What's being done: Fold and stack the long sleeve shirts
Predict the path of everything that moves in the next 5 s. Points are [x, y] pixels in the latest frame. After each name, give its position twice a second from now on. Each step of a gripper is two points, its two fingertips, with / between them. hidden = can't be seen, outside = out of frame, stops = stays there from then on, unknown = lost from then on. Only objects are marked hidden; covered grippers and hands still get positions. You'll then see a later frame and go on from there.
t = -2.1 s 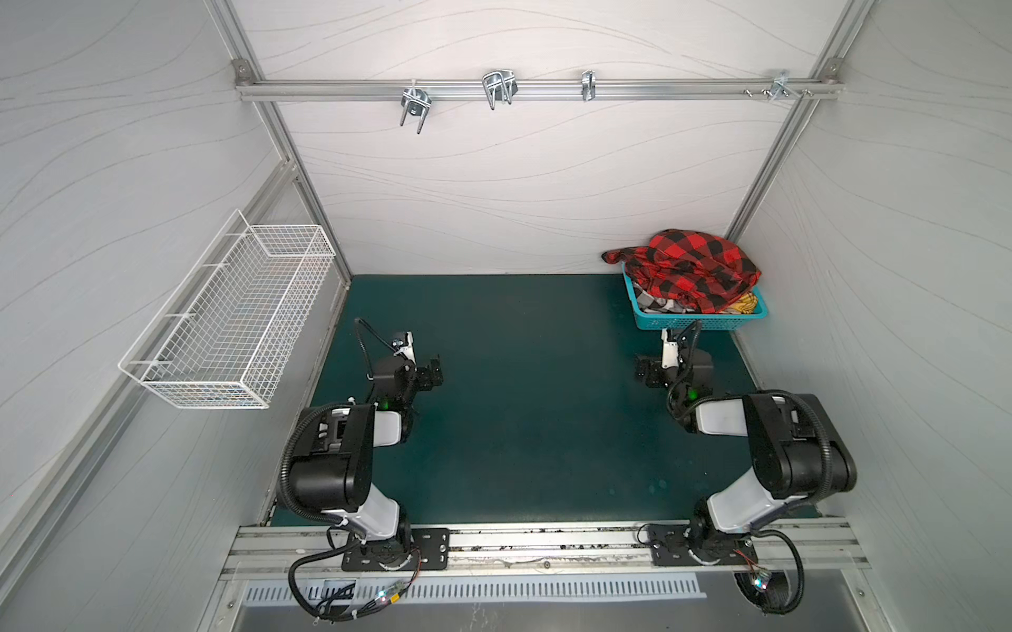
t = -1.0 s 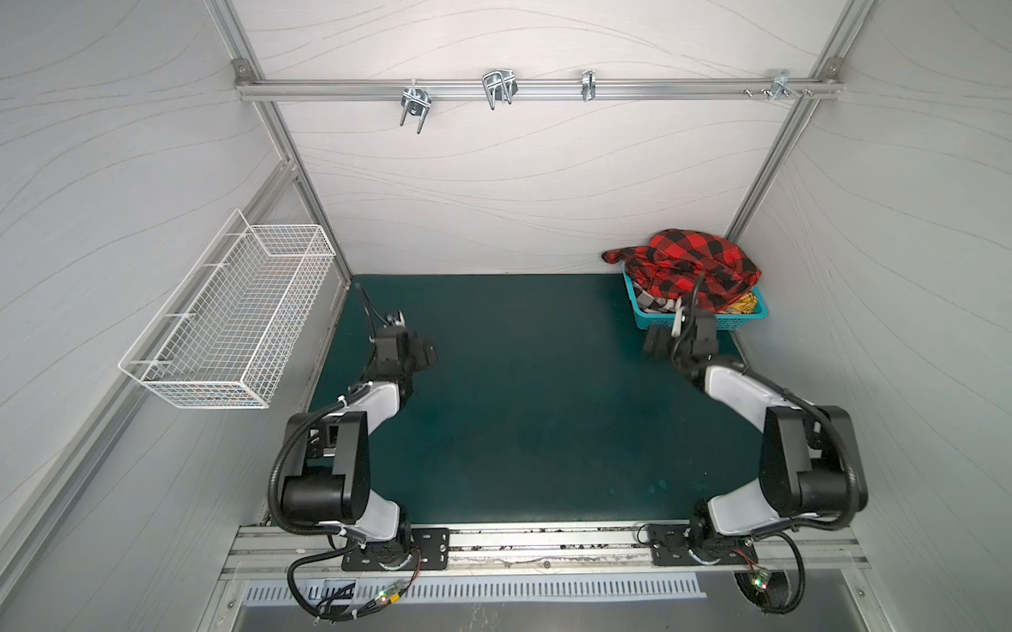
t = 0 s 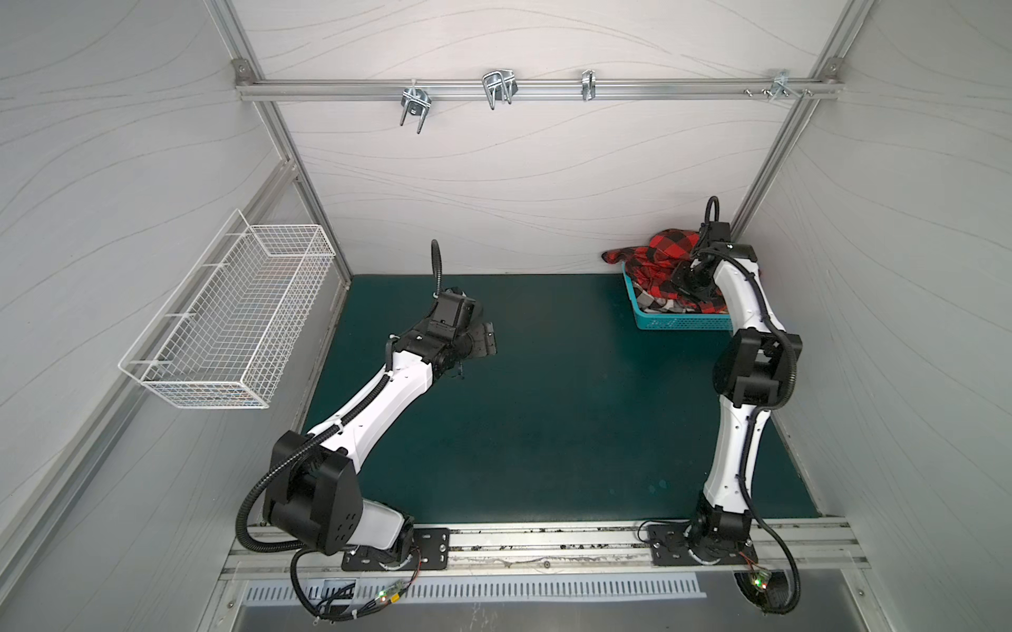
red and black plaid shirt: [689, 269] [659, 270] [597, 326] [570, 369] [572, 371] [521, 355] [487, 368] [487, 383] [487, 381] [491, 378] [513, 375]
left gripper: [444, 367]/[463, 376] [436, 367]/[456, 377] [432, 390]/[446, 404] [446, 398]/[455, 416] [466, 389]/[472, 403] [447, 343]/[451, 347] [487, 328]/[492, 332] [493, 362]/[495, 374] [441, 400]/[438, 423] [447, 410]/[441, 427] [482, 412]/[478, 427]
right gripper: [677, 289]/[696, 295] [632, 247]/[637, 253] [581, 311]/[584, 320] [571, 386]/[577, 401] [577, 396]/[585, 417] [558, 384]/[565, 405] [584, 368]/[590, 389] [585, 374]/[591, 395] [539, 394]/[547, 416] [537, 388]/[542, 402] [570, 368]/[573, 375]

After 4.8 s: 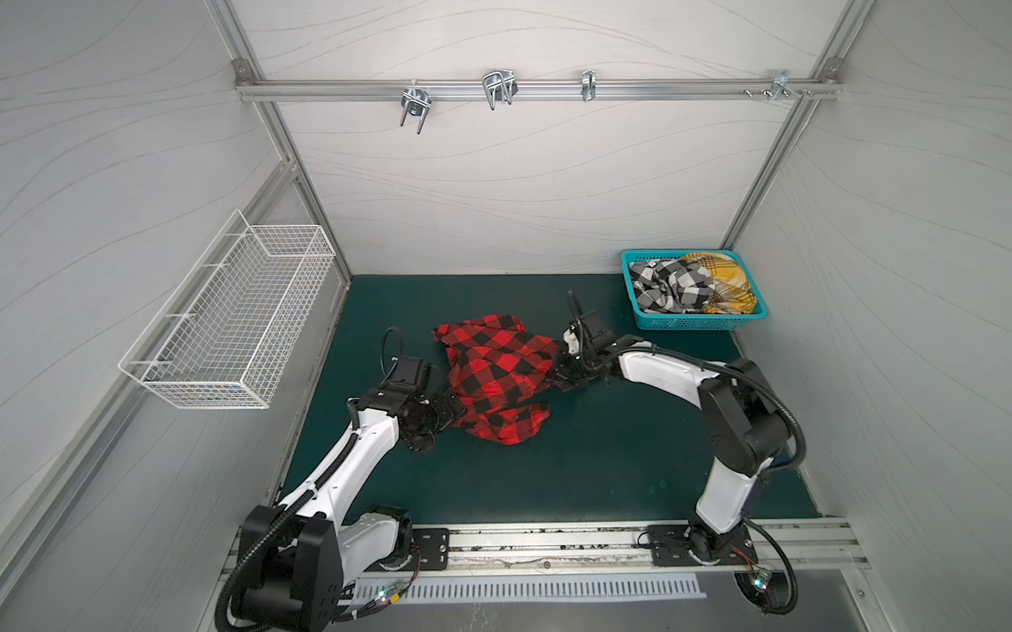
red and black plaid shirt: [496, 374] [538, 376] [555, 376] [563, 374] [561, 365] [556, 355] [538, 321] [530, 286] [546, 368] [546, 378] [546, 377]
left gripper: [454, 409]/[452, 417] [523, 417]/[516, 441] [537, 411]/[525, 433] [529, 408]/[523, 417] [511, 391]/[509, 397] [491, 370]/[492, 375] [460, 281]/[465, 284] [438, 281]/[443, 284] [522, 441]/[527, 442] [503, 461]/[522, 463] [478, 436]/[482, 450]
right gripper: [552, 373]/[555, 379] [596, 362]/[599, 368] [595, 332]/[598, 338] [598, 322]/[601, 328] [601, 312]/[604, 318] [603, 301]/[606, 307] [576, 248]/[577, 254] [609, 267]/[610, 273] [631, 414]/[632, 420] [632, 411]/[635, 422] [628, 404]/[633, 420]

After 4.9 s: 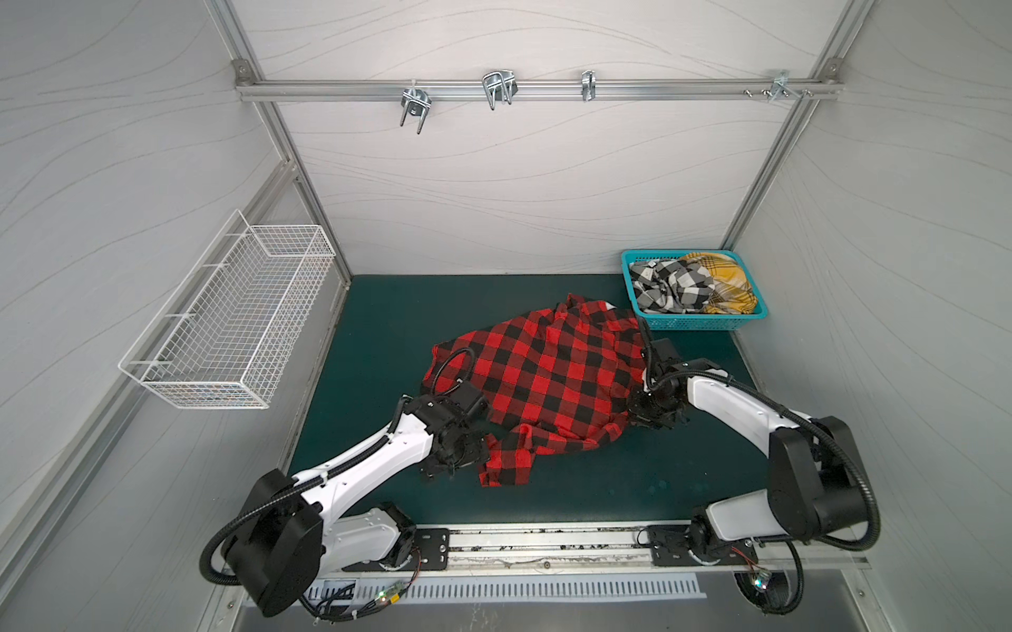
red and black plaid shirt: [546, 378] [550, 376] [555, 374] [556, 373] [555, 374] [555, 374] [555, 374] [555, 374] [549, 348] [512, 321] [531, 389]
left gripper: [479, 442]/[482, 457] [476, 412]/[480, 422] [473, 382]/[477, 388] [461, 369]/[460, 380] [443, 367]/[434, 388] [433, 365]/[423, 391] [430, 366]/[422, 389] [424, 364]/[422, 374] [408, 329]/[408, 336] [377, 336]/[377, 342] [412, 425]/[412, 432]
right gripper: [628, 404]/[632, 420] [628, 403]/[634, 419] [629, 401]/[635, 418] [631, 401]/[638, 419] [634, 402]/[641, 422] [633, 406]/[641, 427] [630, 406]/[638, 426] [633, 415]/[637, 424] [624, 354]/[626, 360] [624, 285]/[626, 292] [639, 399]/[641, 405]

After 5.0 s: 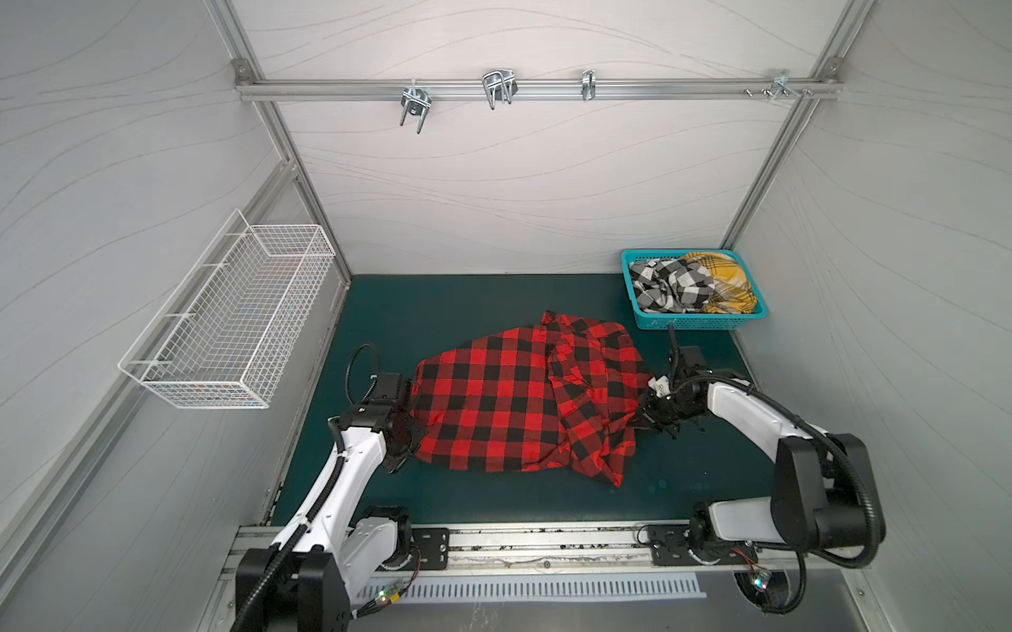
red and black plaid shirt: [531, 397] [522, 278] [500, 309] [523, 383] [522, 376] [523, 376] [523, 376] [523, 376] [524, 372] [525, 365] [526, 359]
left gripper: [416, 434]/[416, 441] [364, 293]/[364, 300] [396, 359]/[396, 366] [415, 430]/[415, 437] [418, 422]/[418, 430] [423, 414]/[419, 431] [425, 412]/[420, 433] [430, 418]/[422, 439] [433, 420]/[423, 441] stops
right gripper: [639, 409]/[640, 416] [643, 253]/[644, 260] [632, 315]/[634, 321] [628, 388]/[630, 394] [600, 359]/[606, 371] [567, 429]/[577, 447] [554, 443]/[565, 464] [576, 441]/[588, 464] [556, 441]/[567, 459] [567, 410]/[574, 420] [556, 349]/[564, 356]

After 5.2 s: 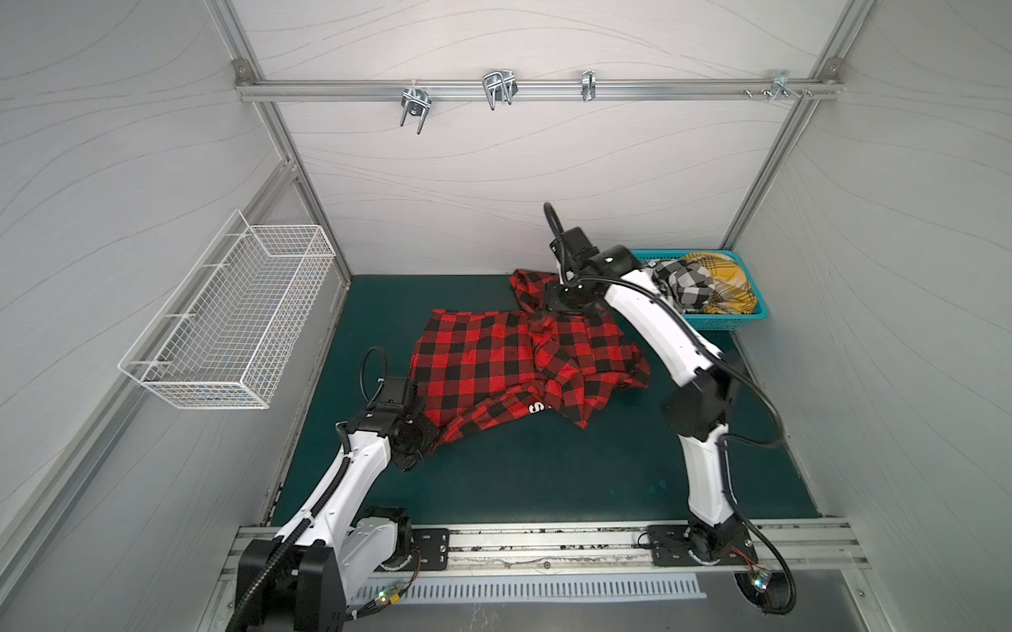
red and black plaid shirt: [527, 357] [523, 357] [524, 359] [535, 360] [511, 342] [508, 346] stops
left gripper: [441, 430]/[430, 450] [434, 422]/[426, 441] [428, 423]/[425, 434] [433, 412]/[431, 418] [404, 390]/[402, 397] [406, 404]/[405, 411] [411, 412]/[410, 418] [413, 409]/[411, 416] [413, 409]/[411, 416] [409, 407]/[407, 414] [398, 403]/[397, 409]
right gripper: [542, 308]/[552, 316] [604, 369]/[613, 388] [607, 384]/[613, 395] [624, 387]/[628, 395] [575, 355]/[581, 368] [580, 382]/[590, 399] [566, 391]/[577, 408] [551, 388]/[562, 404] [547, 387]/[557, 402] [564, 393]/[570, 401] [595, 403]/[599, 409]

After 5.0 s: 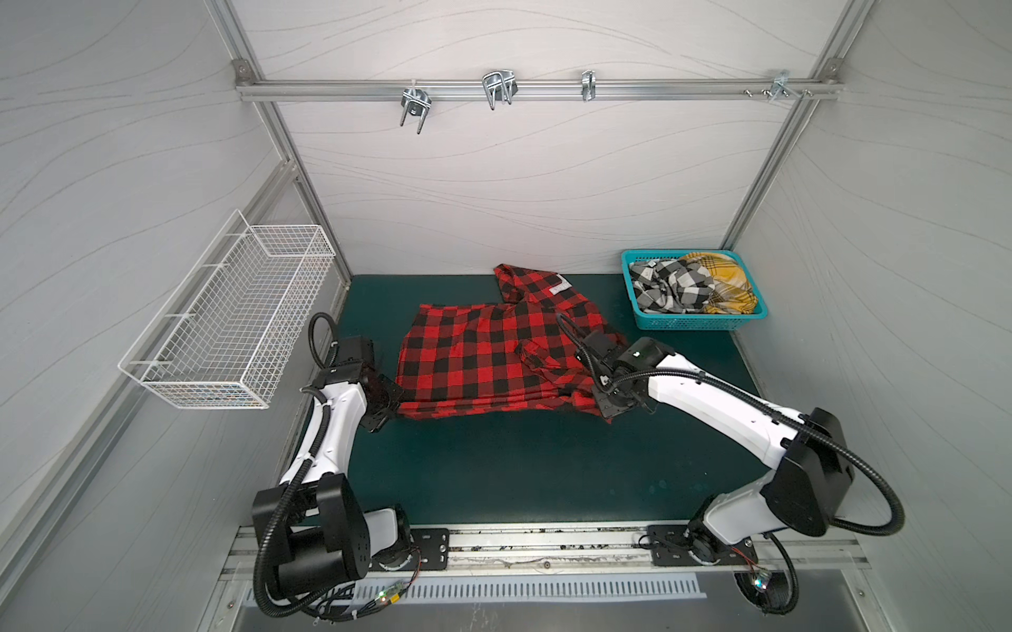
left gripper: [398, 403]/[397, 409] [406, 427]/[405, 433] [409, 403]/[406, 410] [413, 376]/[402, 392] [425, 370]/[410, 387] [434, 398]/[423, 413] [421, 409]/[417, 416] stops
right gripper: [595, 403]/[599, 409] [593, 412]/[598, 419] [590, 362]/[595, 369] [577, 343]/[587, 354] [590, 340]/[601, 354] [601, 363]/[610, 375] [612, 386]/[618, 395] [612, 388]/[618, 397] [612, 390]/[617, 398] [612, 392]/[617, 400] [604, 379]/[613, 391]

